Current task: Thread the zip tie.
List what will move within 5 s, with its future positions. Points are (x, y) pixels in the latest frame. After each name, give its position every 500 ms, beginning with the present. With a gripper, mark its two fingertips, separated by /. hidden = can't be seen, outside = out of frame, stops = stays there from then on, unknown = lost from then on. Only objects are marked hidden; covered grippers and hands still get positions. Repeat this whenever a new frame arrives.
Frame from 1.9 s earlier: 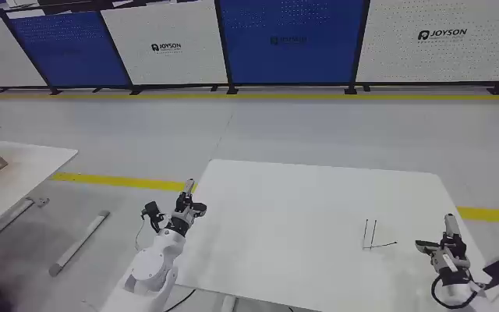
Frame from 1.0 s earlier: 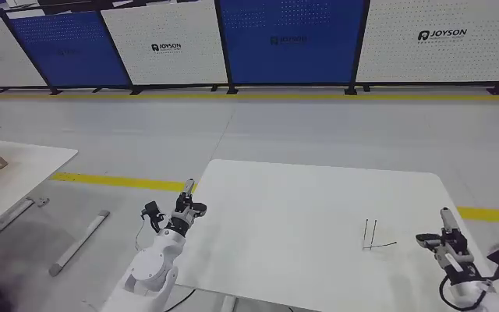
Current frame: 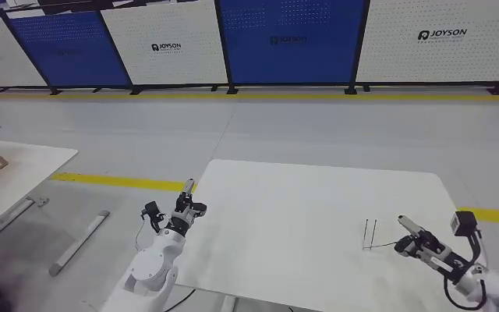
robot's right gripper: (401, 217)/(398, 242) (394, 227)/(397, 246) (394, 229)/(400, 246) (385, 238)/(400, 252) (385, 238)/(400, 252) (381, 241)/(399, 254) (382, 240)/(399, 254) (394, 236)/(409, 249) (388, 229)/(408, 248) (388, 228)/(408, 248) (384, 226)/(407, 247)

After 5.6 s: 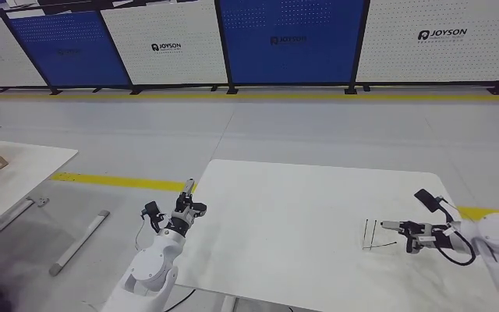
black zip tie: (380, 246) (380, 246) (380, 245) (380, 245) (379, 244) (383, 241) (382, 238) (375, 237) (368, 236) (362, 233) (356, 228)
robot's right gripper: (382, 223)/(407, 245) (386, 230)/(402, 243) (388, 234)/(400, 245) (391, 238)/(396, 243) (393, 240)/(394, 240) (395, 241)/(396, 241) (406, 235)/(406, 235) (406, 234)/(406, 235) (392, 227)/(392, 227) (380, 231)/(380, 231) (373, 222)/(373, 222)

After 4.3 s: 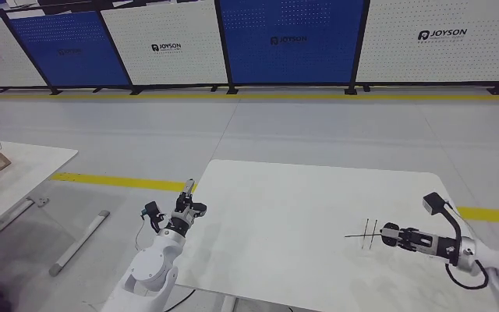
black zip tie: (363, 235) (359, 231) (350, 223) (339, 218) (328, 217) (317, 215) (308, 219) (298, 225) (296, 224) stops
robot's left gripper: (200, 204)/(190, 178) (200, 204)/(190, 178) (200, 204)/(190, 178) (202, 201)/(190, 174) (236, 207)/(224, 173) (245, 216)/(229, 178) (269, 227)/(258, 186) (276, 238)/(272, 199) (281, 240)/(278, 200) (286, 241)/(279, 199) (287, 236)/(275, 193)
robot's right gripper: (380, 231)/(380, 231) (379, 231)/(379, 231) (363, 215)/(363, 215) (359, 215)/(359, 215) (335, 216)/(335, 216) (332, 212)/(332, 212) (318, 217)/(318, 217) (308, 221)/(308, 221) (307, 222)/(308, 222) (304, 219)/(304, 219) (304, 219)/(304, 219)

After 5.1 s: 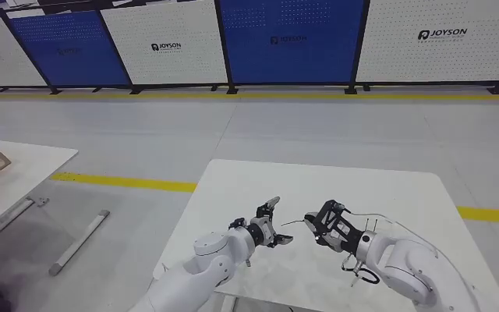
robot's left gripper: (289, 238)/(277, 194) (294, 235)/(283, 199) (296, 229)/(291, 209) (295, 219)/(295, 219) (295, 220)/(294, 217) (297, 231)/(292, 208) (296, 221)/(296, 221) (296, 219)/(295, 218) (289, 213)/(289, 213) stops
robot's right gripper: (304, 219)/(304, 219) (304, 219)/(304, 219) (304, 219)/(304, 219) (304, 219)/(304, 219) (305, 219)/(305, 218) (305, 219)/(305, 218) (305, 219)/(305, 219) (303, 220)/(305, 217) (313, 222)/(330, 209) (314, 222)/(331, 213) (314, 216)/(319, 223)

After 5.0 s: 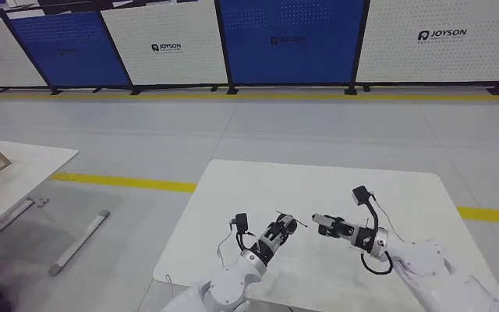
robot's left gripper: (292, 214)/(292, 214) (293, 215)/(293, 214) (292, 213)/(292, 213) (293, 214)/(293, 214) (292, 214)/(292, 213) (293, 214)/(293, 214) (291, 221)/(293, 206) (287, 225)/(292, 205) stops
robot's right gripper: (314, 216)/(319, 223) (312, 217)/(313, 228) (313, 216)/(312, 228) (304, 219)/(305, 224) (305, 222)/(305, 225) (304, 224)/(304, 225) (305, 223)/(305, 224) (304, 228)/(304, 228) stops

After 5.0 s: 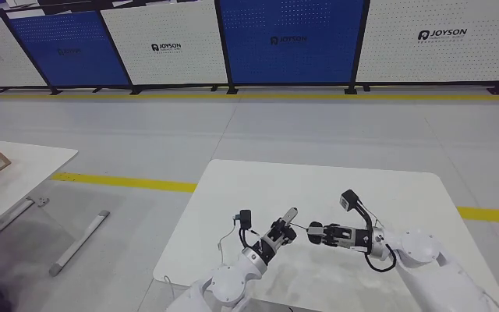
black zip tie: (296, 225) (296, 225) (295, 224) (295, 224) (295, 225) (295, 225) (295, 224) (295, 224) (287, 214) (277, 202) (270, 192)
robot's left gripper: (290, 228)/(295, 207) (290, 227)/(296, 208) (299, 219)/(300, 216) (301, 221)/(301, 221) (299, 220)/(299, 219) (299, 222)/(300, 222) (298, 222)/(299, 219) (299, 221)/(299, 221) (293, 218)/(293, 218) (292, 217)/(292, 217) (265, 181)/(264, 181)
robot's right gripper: (306, 230)/(306, 230) (306, 230)/(306, 230) (306, 230)/(306, 230) (306, 230)/(306, 230) (306, 230)/(306, 230) (306, 230)/(306, 230) (306, 230)/(306, 230) (305, 230)/(305, 230) (333, 218)/(327, 228) (339, 217)/(332, 229) (339, 217)/(332, 229)

